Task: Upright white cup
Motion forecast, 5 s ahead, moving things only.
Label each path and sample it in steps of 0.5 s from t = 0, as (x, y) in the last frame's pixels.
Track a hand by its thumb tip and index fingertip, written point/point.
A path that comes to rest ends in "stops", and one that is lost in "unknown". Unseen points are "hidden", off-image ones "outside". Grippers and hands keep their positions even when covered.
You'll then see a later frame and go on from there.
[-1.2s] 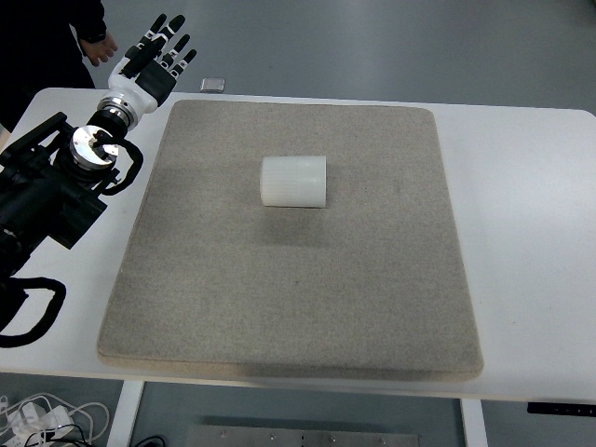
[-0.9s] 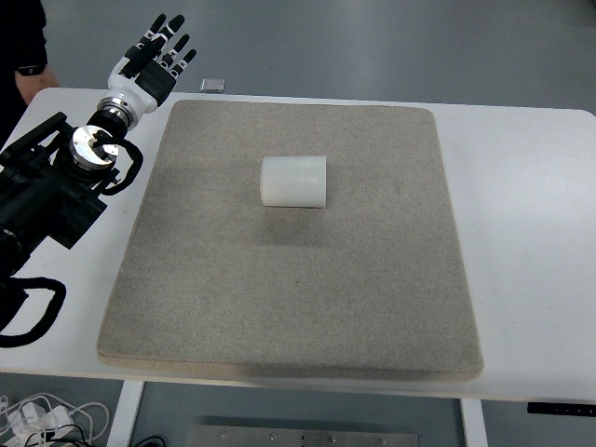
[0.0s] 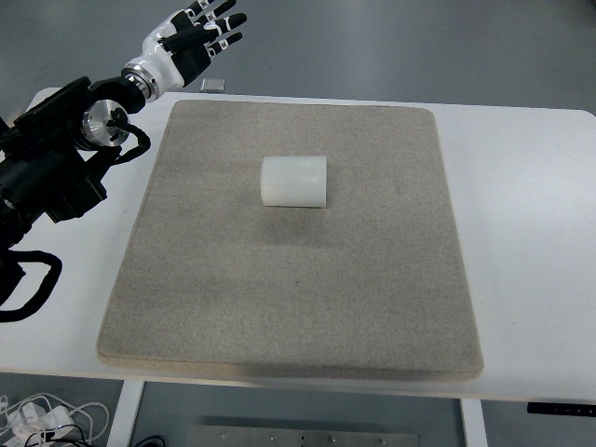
white cup: (293, 182) (293, 182) (293, 182) (293, 182) (293, 182) (293, 182) (293, 182) (292, 181) (297, 171) (327, 139) (328, 129)
robot hand: (245, 17)/(211, 0) (294, 75)/(292, 17) (286, 146)/(319, 79) (280, 170)/(320, 110) (284, 188)/(326, 133) (294, 199)/(333, 147) (296, 204)/(334, 155) (296, 207)/(334, 160) (303, 193)/(336, 148) (332, 156)/(357, 106) (329, 140)/(348, 85)

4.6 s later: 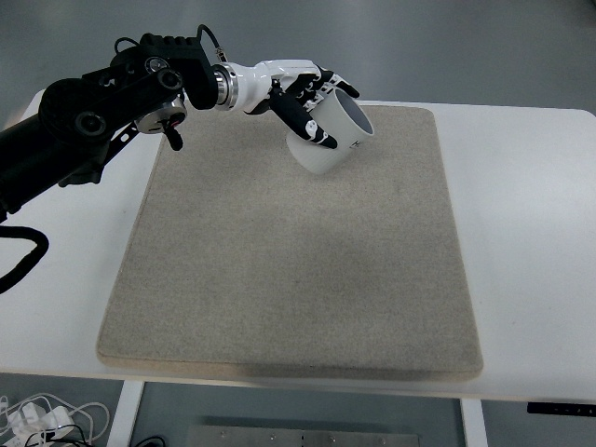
white cup: (330, 131) (327, 128) (279, 116) (259, 125) (270, 151) (271, 160) (269, 161) (261, 166) stops
robot hand: (335, 145)/(359, 95) (326, 139)/(344, 83) (277, 127)/(286, 67) (257, 136)/(262, 77) (270, 163)/(276, 107) (271, 172)/(276, 117) (270, 174)/(272, 115) (257, 152)/(257, 82) (237, 69)/(218, 12) (186, 10)/(149, 0) (174, 17)/(147, 17)

